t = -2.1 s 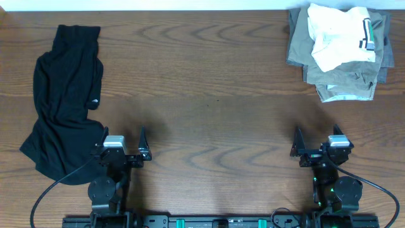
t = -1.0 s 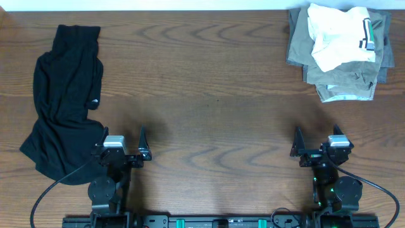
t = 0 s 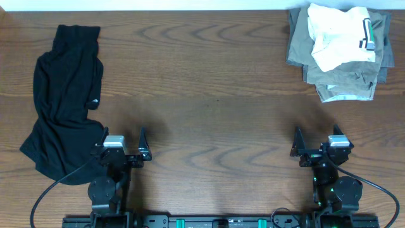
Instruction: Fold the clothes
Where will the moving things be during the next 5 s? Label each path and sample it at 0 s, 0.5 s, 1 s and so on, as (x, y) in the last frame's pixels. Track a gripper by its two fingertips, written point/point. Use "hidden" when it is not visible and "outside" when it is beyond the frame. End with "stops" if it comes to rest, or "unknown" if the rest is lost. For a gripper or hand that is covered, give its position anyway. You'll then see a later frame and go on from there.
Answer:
robot's left gripper: (110, 127)/(143, 127) (110, 127)/(143, 127) (110, 127)/(143, 127) (110, 127)/(143, 127) (110, 127)/(143, 127) (110, 127)/(143, 127) (110, 127)/(143, 127) (110, 127)/(143, 127) (111, 128)/(144, 128) (109, 119)/(143, 119) (109, 110)/(142, 108)
robot's right gripper: (298, 126)/(333, 125) (298, 126)/(333, 125) (298, 126)/(333, 125) (298, 126)/(333, 125) (298, 126)/(333, 125) (298, 126)/(333, 125) (298, 126)/(333, 125) (298, 126)/(333, 125) (299, 124)/(335, 122) (297, 125)/(332, 122) (298, 110)/(335, 105)

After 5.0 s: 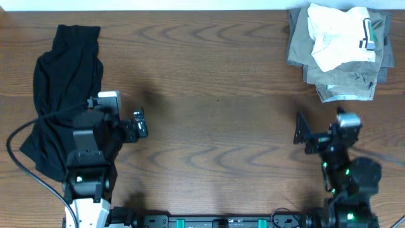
black t-shirt: (66, 109) (66, 109) (66, 109) (66, 109) (66, 109) (66, 109) (66, 109) (68, 109) (95, 106) (125, 103) (154, 104)
robot's left gripper: (109, 110)/(142, 108) (107, 98)/(141, 94) (113, 94)/(145, 93) (90, 76)/(120, 68) (70, 69)/(97, 64) (83, 83)/(100, 81) (88, 87)/(101, 85) (112, 83)/(112, 83) (151, 55)/(152, 55) (197, 52)/(198, 52) (251, 84)/(252, 84)
robot's right gripper: (298, 110)/(335, 105) (282, 78)/(312, 70) (275, 73)/(303, 64) (272, 73)/(298, 66) (269, 81)/(290, 77) (270, 82)/(289, 78) (270, 82)/(289, 79) (271, 82)/(289, 79) (272, 78)/(289, 75) (287, 69)/(309, 64) (319, 66)/(344, 66)

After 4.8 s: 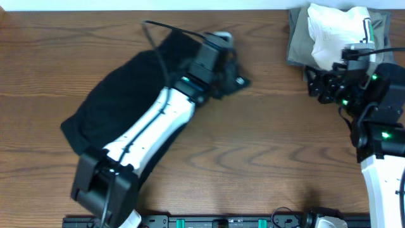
black t-shirt: (143, 101) (167, 108) (170, 110) (170, 110) (170, 110) (170, 110) (183, 107) (203, 102) stops
robot's left gripper: (233, 67)/(233, 67) (263, 97)/(275, 101) (187, 59)/(214, 57) (124, 86)/(152, 75) (117, 97)/(144, 85) (118, 98)/(145, 86) (119, 99)/(145, 87) (120, 99)/(146, 88) (113, 106)/(142, 94) (129, 139)/(158, 127) (144, 166)/(164, 156)
robot's right gripper: (308, 67)/(333, 65) (320, 66)/(346, 67) (312, 63)/(340, 62) (250, 63)/(273, 52) (224, 70)/(242, 58) (223, 79)/(233, 72) (246, 68)/(246, 68) (264, 56)/(279, 53) (275, 54)/(304, 48) (279, 85)/(310, 84) (283, 82)/(315, 83)

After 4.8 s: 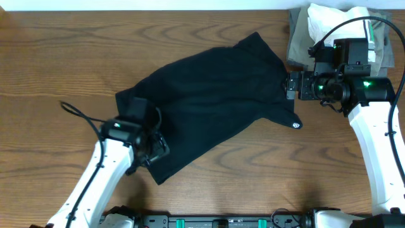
black t-shirt: (203, 102) (203, 102) (203, 102) (203, 102) (210, 94) (206, 92) (204, 93) (202, 89) (193, 70) (189, 58) (196, 62)
robot's left gripper: (138, 164)/(162, 151) (149, 174)/(166, 165) (156, 177)/(171, 168) (167, 173)/(167, 173) (152, 145)/(152, 145) (125, 132)/(126, 132) (125, 132)/(125, 131) (125, 132)/(125, 131) (105, 84)/(105, 83) (71, 38)/(72, 38) (46, 52)/(47, 52)
robot's right gripper: (283, 83)/(314, 84) (283, 81)/(315, 82) (283, 81)/(315, 82) (283, 83)/(314, 84) (281, 96)/(309, 98) (277, 109)/(297, 111) (262, 134)/(275, 133) (268, 138)/(268, 138) (283, 55)/(283, 55) (303, 0)/(303, 0) outside

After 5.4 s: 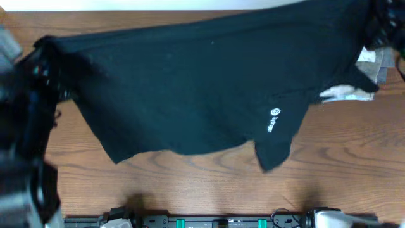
black t-shirt: (209, 82) (209, 48) (209, 14) (196, 54) (192, 64) (190, 74) (189, 85) (188, 95) (187, 97) (188, 97) (189, 101)
robot's left gripper: (53, 40)/(54, 40) outside (79, 15)/(80, 15) (104, 78)/(105, 78) (108, 106)/(108, 106) (110, 127)/(111, 126) (122, 158)/(123, 157) (126, 166)/(127, 165) (127, 163)/(128, 162) (125, 163)/(126, 163) (115, 162)/(133, 149)
robot's right gripper: outside outside outside (284, 34)/(284, 34) (283, 63)/(283, 63) (275, 83)/(275, 83) (275, 117)/(275, 117) (275, 140)/(275, 140) (275, 124)/(275, 124) (272, 111)/(283, 112) (276, 84)/(290, 85)

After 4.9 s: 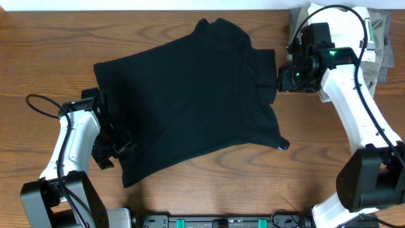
black t-shirt: (189, 101) (189, 101) (189, 101) (189, 101) (189, 101) (189, 101) (189, 101) (190, 101) (193, 101) (200, 100) (203, 100)
robot's left gripper: (115, 164)/(134, 151) (114, 157)/(133, 144) (114, 154)/(132, 141) (114, 153)/(132, 141) (114, 153)/(132, 140) (114, 151)/(132, 138) (114, 151)/(132, 139) (114, 151)/(132, 139) (114, 151)/(132, 139) (114, 151)/(132, 139) (113, 154)/(132, 142)
robot's right gripper: (277, 84)/(293, 85) (270, 93)/(280, 95) (268, 95)/(276, 96) (273, 93)/(273, 93) (279, 91)/(288, 94) (270, 88)/(279, 92) (267, 88)/(269, 89) (276, 89)/(276, 89) (285, 75)/(285, 75) (296, 69)/(299, 69) (281, 65)/(310, 63)

